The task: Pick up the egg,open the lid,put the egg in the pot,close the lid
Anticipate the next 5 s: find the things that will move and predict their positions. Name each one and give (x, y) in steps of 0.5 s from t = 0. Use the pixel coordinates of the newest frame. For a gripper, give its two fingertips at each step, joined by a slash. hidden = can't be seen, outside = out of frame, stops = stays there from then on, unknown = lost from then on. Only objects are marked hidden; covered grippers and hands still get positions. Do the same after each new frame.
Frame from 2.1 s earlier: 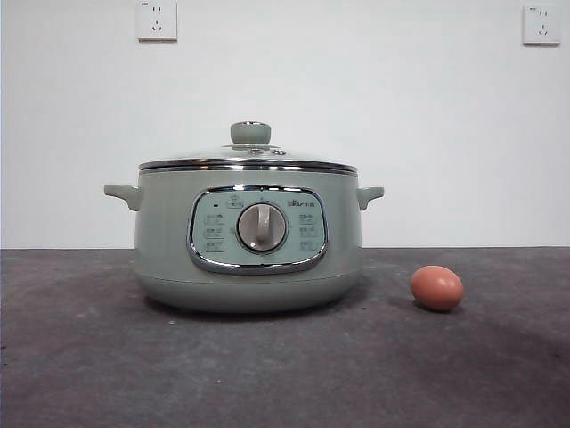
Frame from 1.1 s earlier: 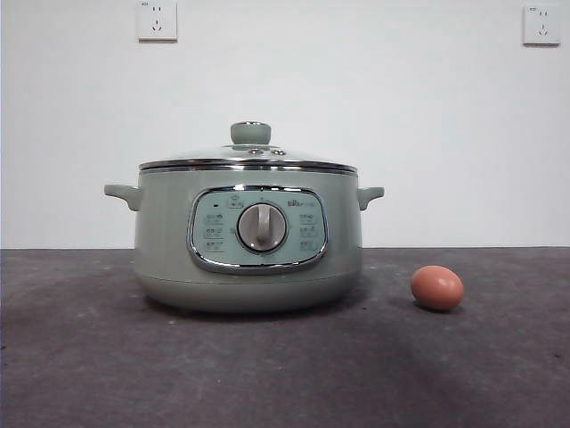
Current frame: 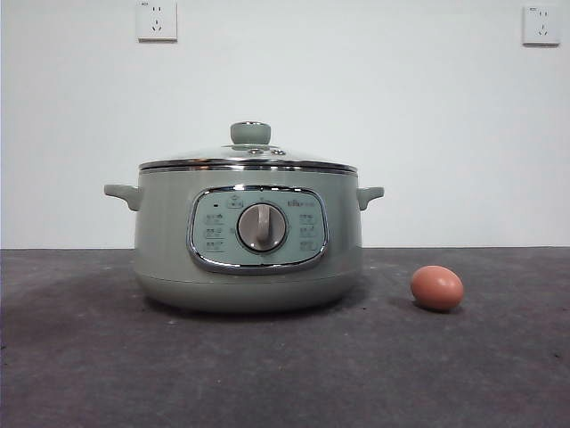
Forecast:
glass lid: (248, 153) (248, 153) (248, 153) (248, 153) (248, 153) (248, 153) (248, 153) (248, 153) (248, 152) (244, 72) hidden
left gripper: outside outside outside (176, 63)/(231, 34) (224, 134)/(276, 119) (226, 140)/(278, 127) (234, 139)/(278, 128) (236, 143)/(271, 139) (234, 141)/(269, 138) (223, 48)/(266, 46) outside
right gripper: outside outside outside outside outside outside outside outside outside (509, 28)/(568, 58) (428, 159)/(502, 188)

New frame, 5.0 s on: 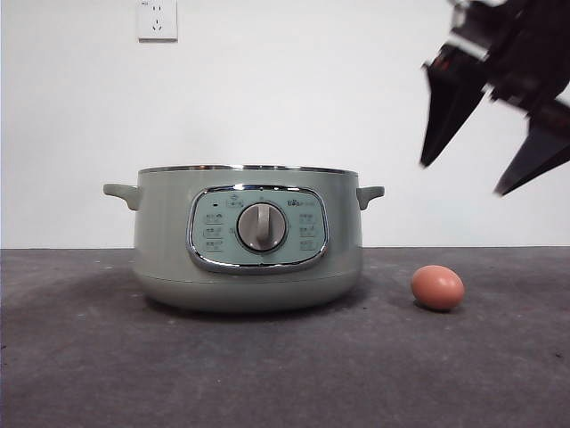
glass lid: hidden hidden hidden hidden hidden hidden hidden hidden hidden (174, 32) (231, 107)
brown egg: (436, 288) (436, 288) (437, 288) (444, 229) (351, 118) hidden hidden hidden hidden hidden hidden
right gripper: (424, 165)/(499, 193) (404, 253)/(474, 268) (409, 288)/(463, 293) (418, 229)/(464, 228) (328, 115)/(369, 120) (250, 138)/(287, 144) (237, 234)/(274, 234) (242, 110)/(297, 127) outside outside outside

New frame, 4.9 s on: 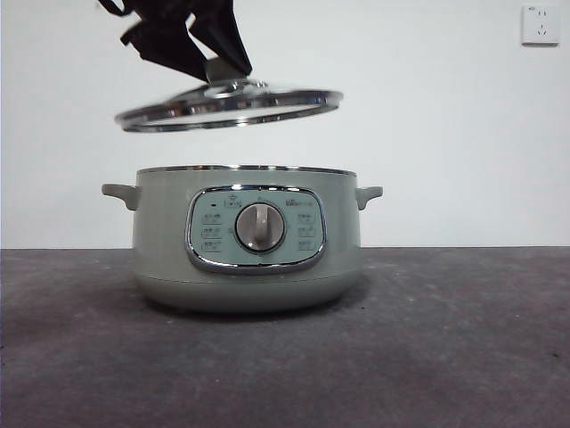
glass lid: (229, 101) (238, 131) (247, 147) (249, 153) stops
left gripper: (210, 80)/(248, 72) (223, 113)/(258, 107) (231, 134)/(267, 130) (236, 144)/(272, 139) (232, 145)/(271, 139) (225, 148)/(270, 138) outside outside outside outside outside

